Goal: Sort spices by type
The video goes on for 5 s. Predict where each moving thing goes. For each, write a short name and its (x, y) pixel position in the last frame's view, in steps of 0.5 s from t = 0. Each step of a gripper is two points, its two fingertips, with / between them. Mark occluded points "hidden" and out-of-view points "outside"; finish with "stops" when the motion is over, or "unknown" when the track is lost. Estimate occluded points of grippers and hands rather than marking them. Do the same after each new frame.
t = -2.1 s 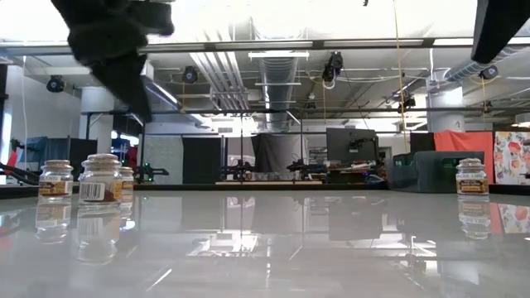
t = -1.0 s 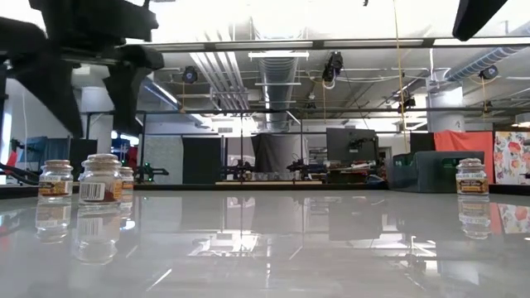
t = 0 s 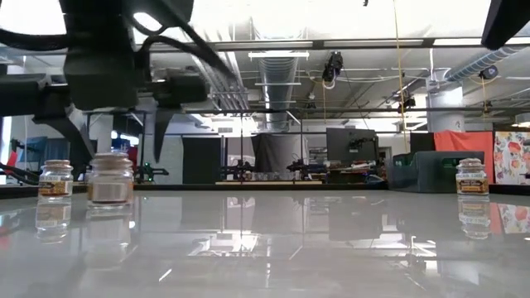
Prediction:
glass spice jar with red spice and barcode label: (110, 181) (123, 182) (135, 183) (153, 182) (157, 182) (157, 182) (157, 182) (154, 177) (140, 151) hidden hidden
robot's left gripper: (154, 164)/(99, 172) (182, 168)/(120, 180) (175, 163)/(114, 174) (200, 154)/(157, 167) (185, 154)/(143, 163) (180, 169)/(138, 175) (180, 180)/(144, 187) (177, 181)/(145, 186) (171, 164)/(147, 164) outside outside
robot's right gripper: outside/(494, 47) outside/(498, 72) outside/(500, 71) outside/(498, 69) outside/(497, 70) outside/(499, 85) outside/(499, 87) outside/(497, 86) outside/(500, 86) outside/(493, 82) outside/(463, 86)

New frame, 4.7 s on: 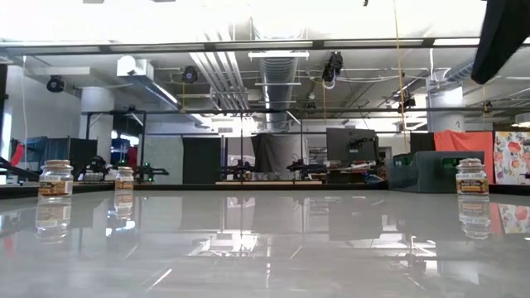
robot's left gripper: outside outside outside outside outside outside outside outside outside outside (14, 24)/outside
robot's right gripper: outside/(484, 82) outside/(458, 88) outside/(451, 84) outside/(441, 79) outside/(446, 80) outside/(443, 79) outside/(441, 78) outside/(444, 77) outside/(439, 76) outside/(437, 76) outside/(424, 64)

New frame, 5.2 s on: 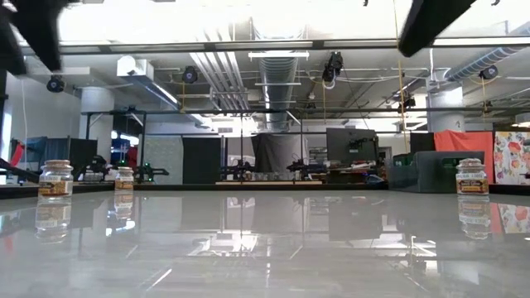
glass spice jar with orange label: (55, 180) (55, 180) (55, 180) (55, 180) (55, 180) (55, 180) (51, 168) (44, 148) hidden hidden hidden
robot's left gripper: (56, 73)/(24, 77) (73, 133)/(44, 136) (66, 151)/(39, 153) (68, 160)/(41, 161) (73, 172)/(47, 174) (63, 177)/(36, 179) (60, 178)/(42, 179) (46, 145)/(29, 142) outside outside outside
robot's right gripper: outside/(408, 54) (527, 61)/(404, 61) (520, 54)/(409, 65) (516, 51)/(405, 63) outside/(419, 59) outside/(431, 62) outside/(431, 62) outside/(431, 61) outside/(442, 62) (502, 78)/(409, 72) (500, 78)/(412, 74)

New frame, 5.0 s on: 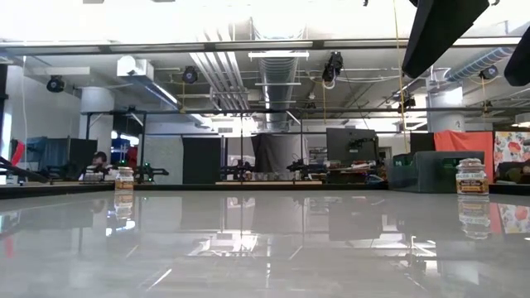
robot's left gripper: outside outside outside outside outside (118, 61)/(112, 65) (129, 118)/(142, 121) (112, 140)/(133, 145) (122, 150)/(146, 155) (119, 157)/(143, 161) (120, 165)/(143, 167)
robot's right gripper: (500, 78)/(412, 74) (505, 77)/(410, 74) (501, 77)/(412, 74) (511, 76)/(407, 73) (520, 77)/(403, 73) outside/(411, 69) outside/(425, 79) (470, 145)/(395, 111) (412, 183)/(371, 153) (454, 168)/(407, 149) (458, 180)/(417, 163)

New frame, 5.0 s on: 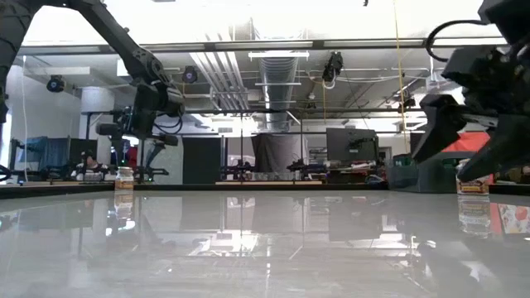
glass spice jar with orange label: (124, 180) (125, 180) (126, 180) (128, 179) (138, 175) (147, 175) (151, 178) (154, 180) (154, 180) (156, 176) (171, 141)
robot's left gripper: (119, 165)/(143, 167) (115, 170)/(138, 171) (120, 172)/(136, 173) (124, 171)/(137, 172) (130, 163)/(144, 165) (146, 161)/(160, 163) (146, 156)/(160, 158) (140, 163)/(163, 165) (146, 175)/(168, 176) (147, 176)/(160, 178) (162, 144)/(174, 144)
robot's right gripper: (457, 178)/(416, 162) (461, 189)/(420, 171) (465, 195)/(424, 177) (464, 198)/(424, 180) (465, 198)/(424, 179) (466, 199)/(425, 180) (471, 202)/(428, 184) (466, 190)/(425, 177) (452, 166)/(411, 156) (452, 167)/(412, 157) (435, 134)/(400, 132)

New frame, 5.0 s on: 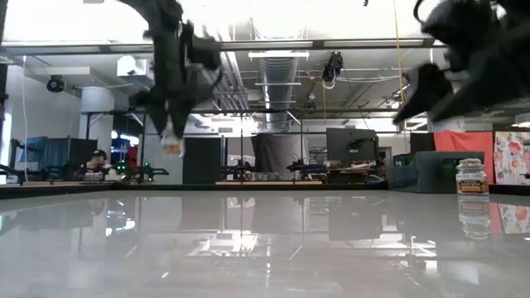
glass spice jar with orange label: (172, 139) (91, 17) hidden hidden hidden hidden hidden hidden hidden hidden hidden
robot's left gripper: (165, 140)/(176, 140) (87, 17)/outside outside outside outside outside outside outside outside outside outside
robot's right gripper: (431, 126)/(396, 126) (411, 17)/(376, 49) outside/(391, 16) outside/(397, 21) (467, 9)/(406, 51) (466, 8)/(407, 52) (466, 8)/(407, 53) (466, 9)/(407, 53) (467, 11)/(408, 55) stops

